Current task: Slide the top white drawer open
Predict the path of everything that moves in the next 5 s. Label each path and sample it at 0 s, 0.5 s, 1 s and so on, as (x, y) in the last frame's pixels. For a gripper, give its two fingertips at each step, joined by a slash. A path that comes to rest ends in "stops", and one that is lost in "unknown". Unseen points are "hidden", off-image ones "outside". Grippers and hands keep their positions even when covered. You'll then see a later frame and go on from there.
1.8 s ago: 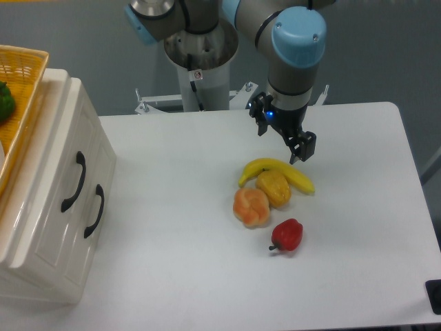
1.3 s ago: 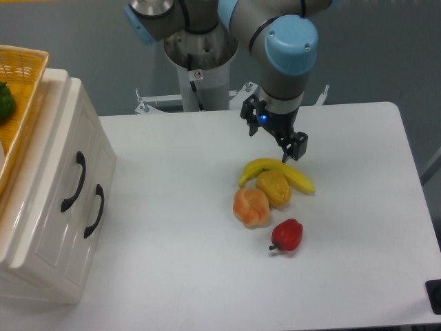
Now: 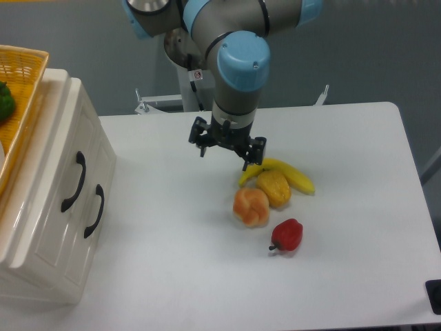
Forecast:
gripper: (243, 166)/(205, 153) (218, 170)/(178, 161) (189, 178)/(147, 171) (164, 187)/(121, 179) (146, 187)/(103, 180) (129, 187)/(86, 177) (124, 186)/(82, 176) (123, 186)/(80, 175) (120, 187)/(78, 176) stops

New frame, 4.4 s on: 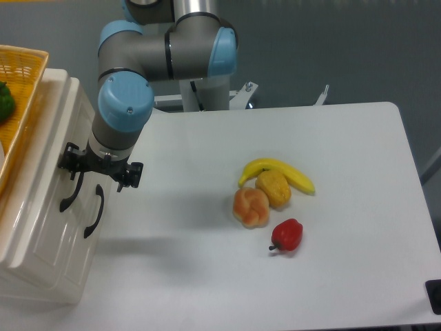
top white drawer: (58, 182) (58, 182) (58, 182) (60, 182) (63, 182) (68, 183) (72, 184) (75, 184) (80, 185) (86, 186) (91, 187)
gripper: (118, 187)/(75, 176) (118, 188)/(76, 177) (120, 190)/(78, 179) (125, 190)/(84, 180) (132, 189)/(90, 179) (148, 189)/(106, 182) (161, 191)/(119, 185) (170, 192)/(128, 187) (179, 193)/(137, 189) (196, 193)/(153, 188) (207, 193)/(165, 189)

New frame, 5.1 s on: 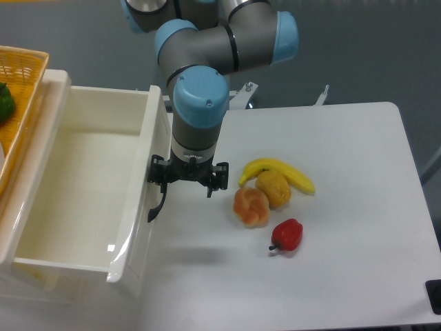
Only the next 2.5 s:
gripper: (208, 193)/(166, 189) (208, 195)/(165, 191) (204, 196)/(163, 192) (205, 196)/(164, 191) (199, 197)/(158, 191) (201, 195)/(160, 189)

